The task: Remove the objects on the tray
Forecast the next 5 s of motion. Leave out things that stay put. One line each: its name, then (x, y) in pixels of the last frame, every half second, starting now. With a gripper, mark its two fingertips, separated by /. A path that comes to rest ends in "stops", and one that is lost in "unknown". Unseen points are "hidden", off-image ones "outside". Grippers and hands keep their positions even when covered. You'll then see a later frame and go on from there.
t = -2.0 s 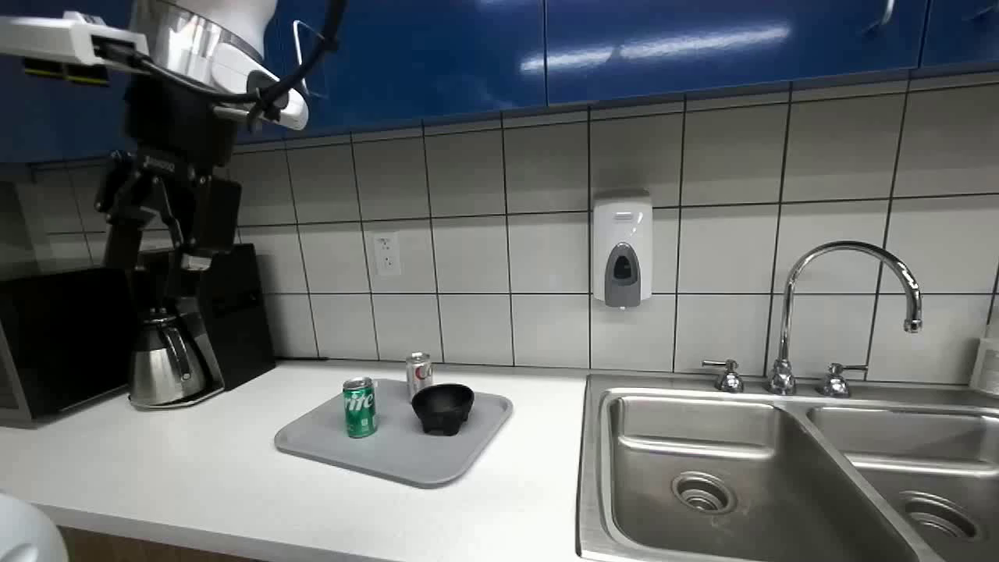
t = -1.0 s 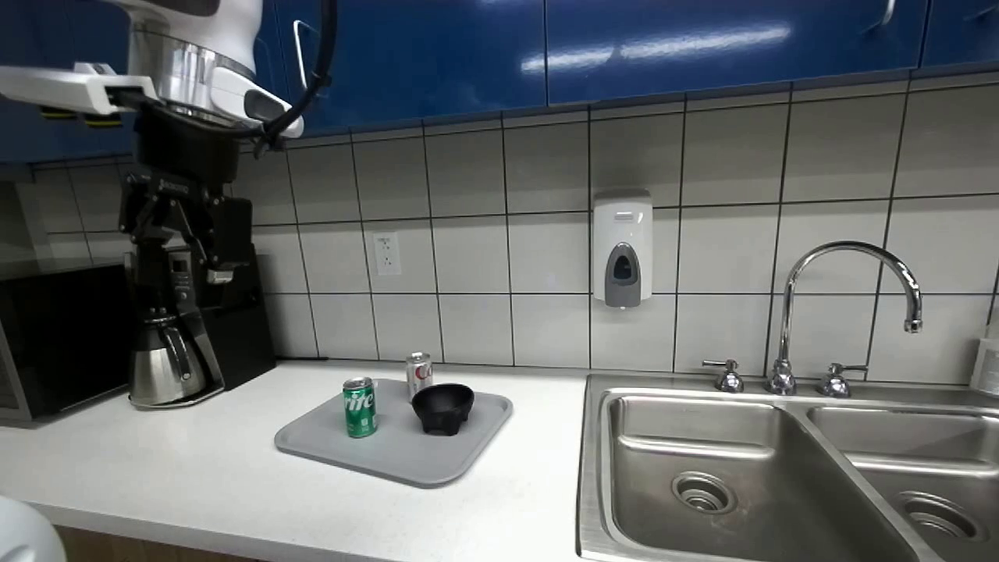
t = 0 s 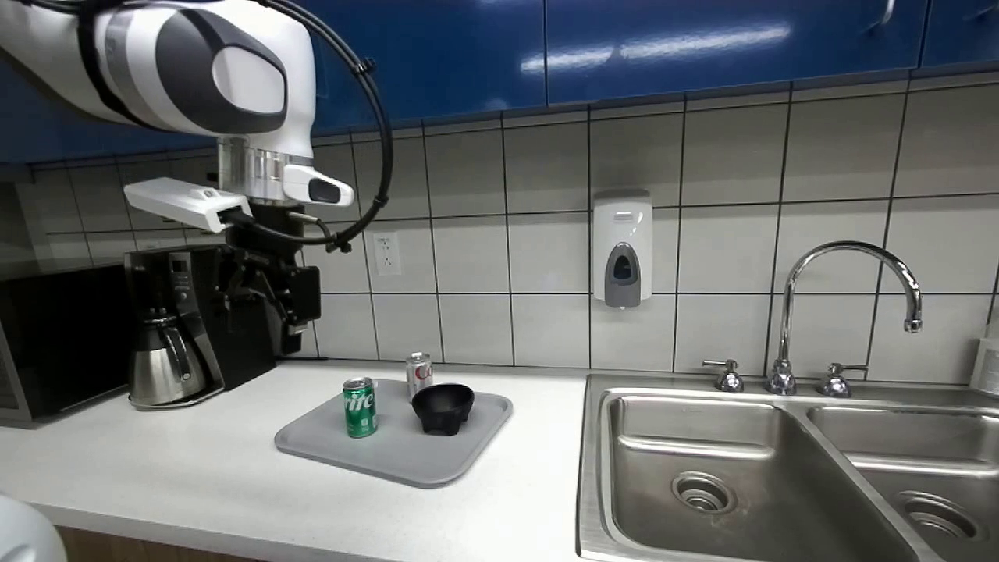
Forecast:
gripper: (294, 351)/(243, 332) (319, 366)/(269, 353) (327, 363)/(277, 355) (328, 364)/(279, 355) (341, 374)/(293, 365) (350, 386)/(305, 378) (359, 386)/(316, 380) (365, 387)/(324, 383) (372, 394)/(332, 391) (376, 396)/(336, 394) (378, 397)/(339, 396)

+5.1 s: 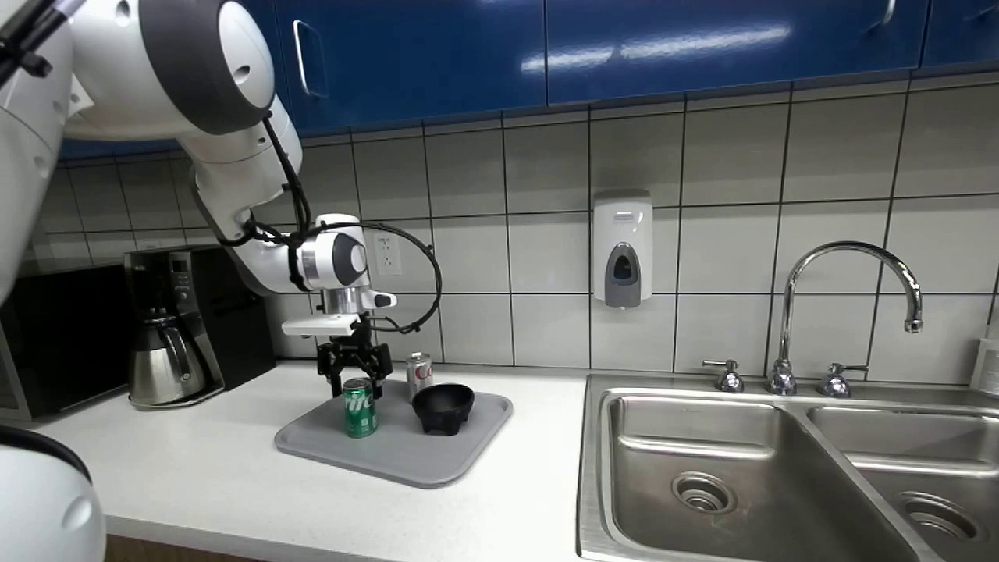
green soda can: (359, 407) (358, 405) (358, 402) (356, 398) (348, 393) (340, 387) (324, 383) (300, 380) (278, 381) (254, 382) (253, 390)
gripper: (378, 397)/(340, 396) (373, 401)/(347, 400) (373, 398)/(347, 398) (370, 391)/(345, 390) (366, 384)/(340, 385) (356, 378)/(328, 381) (339, 375)/(311, 378) (316, 371)/(286, 376) (293, 373)/(263, 379) (268, 373)/(239, 379) (266, 382)/(238, 387)

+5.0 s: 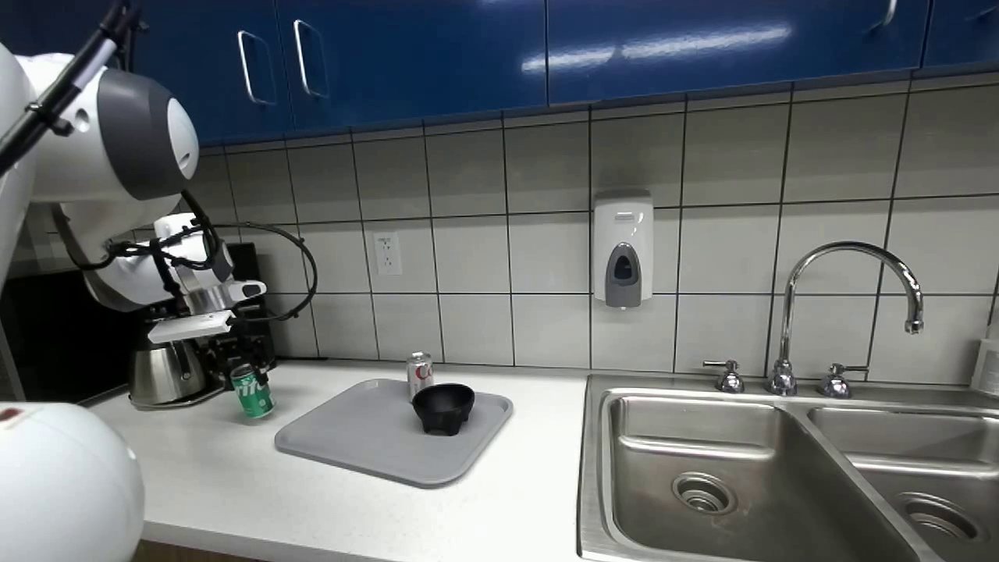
gripper: (266, 382)/(238, 387) (272, 382)/(246, 387) (273, 380)/(247, 385) (272, 381)/(247, 386) (270, 382)/(245, 387) (270, 382)/(245, 386) (275, 372)/(237, 379) (275, 369)/(238, 376) (274, 367)/(239, 371) (303, 356)/(270, 355) (300, 359)/(266, 358)

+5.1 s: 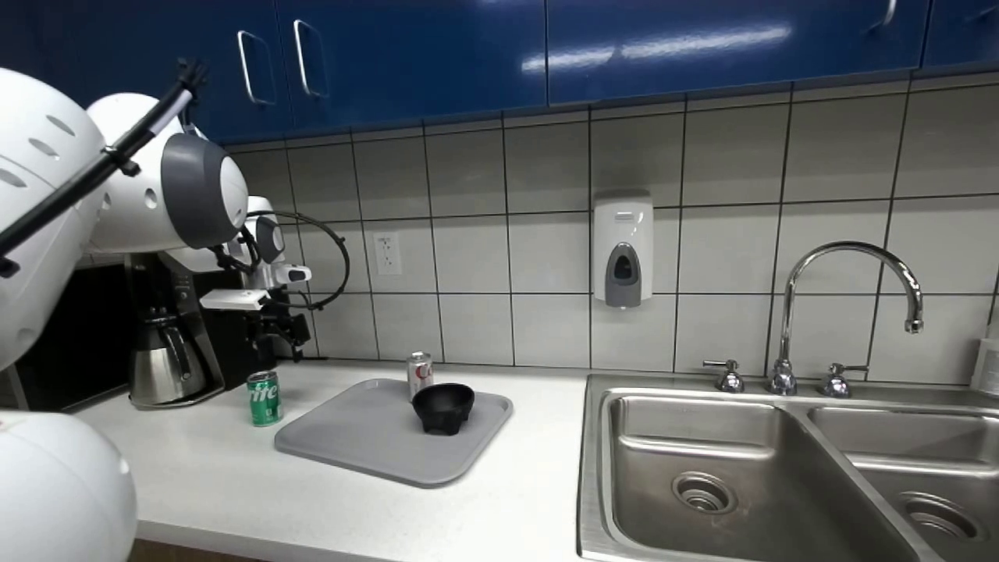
gripper: (300, 360)/(267, 359) (317, 361)/(287, 359) (332, 359)/(303, 356) (347, 348)/(319, 346) (369, 349)/(341, 346) (387, 350)/(360, 347) (402, 349)/(377, 345) (413, 353)/(390, 348) (422, 358)/(399, 353) (426, 363)/(403, 358) (431, 364)/(408, 360)

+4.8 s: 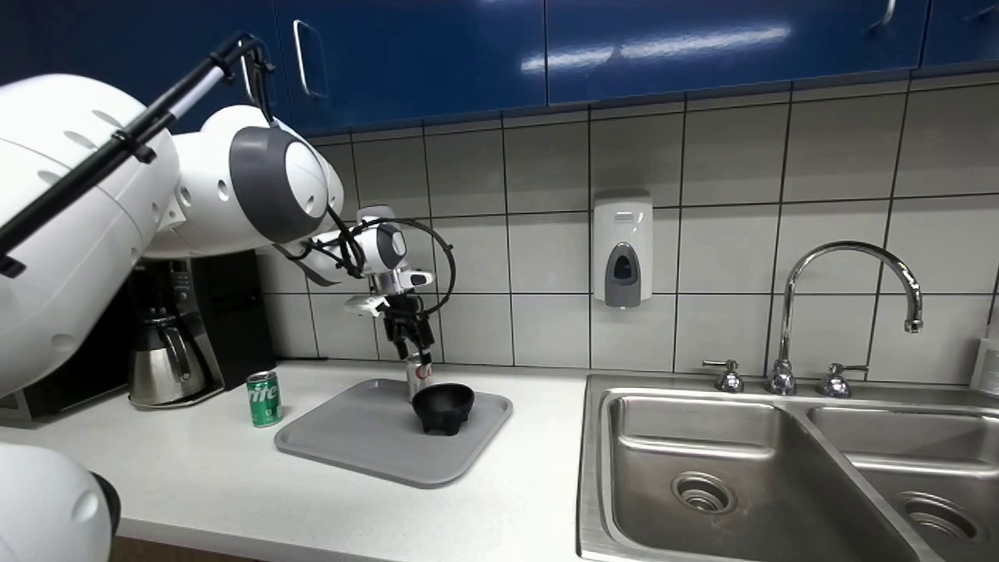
silver soda can: (420, 378) (418, 378) (418, 377) (416, 376) (415, 375) (416, 372) (416, 369) (420, 365) (426, 360) (434, 355) (440, 352)
gripper: (429, 363)/(406, 359) (433, 366)/(411, 362) (432, 369)/(410, 365) (432, 370)/(410, 366) (430, 373)/(415, 370) (430, 372)/(415, 369) (430, 366)/(415, 362) (434, 362)/(420, 358) (437, 357)/(423, 353) (446, 352)/(432, 348) (453, 349)/(439, 345)

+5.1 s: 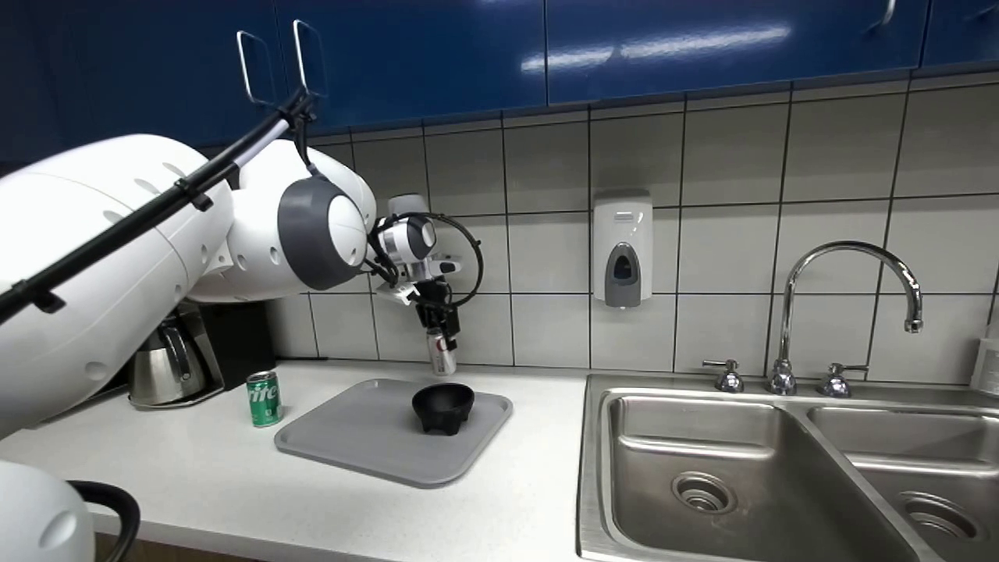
gripper: (454, 349)/(440, 345) (460, 350)/(447, 345) (461, 354)/(447, 350) (460, 360)/(446, 356) (460, 361)/(446, 357) (461, 364)/(445, 358) (463, 360)/(442, 353) (460, 357)/(439, 350) (450, 358)/(429, 351) (439, 356)/(417, 350) (420, 356)/(397, 350)

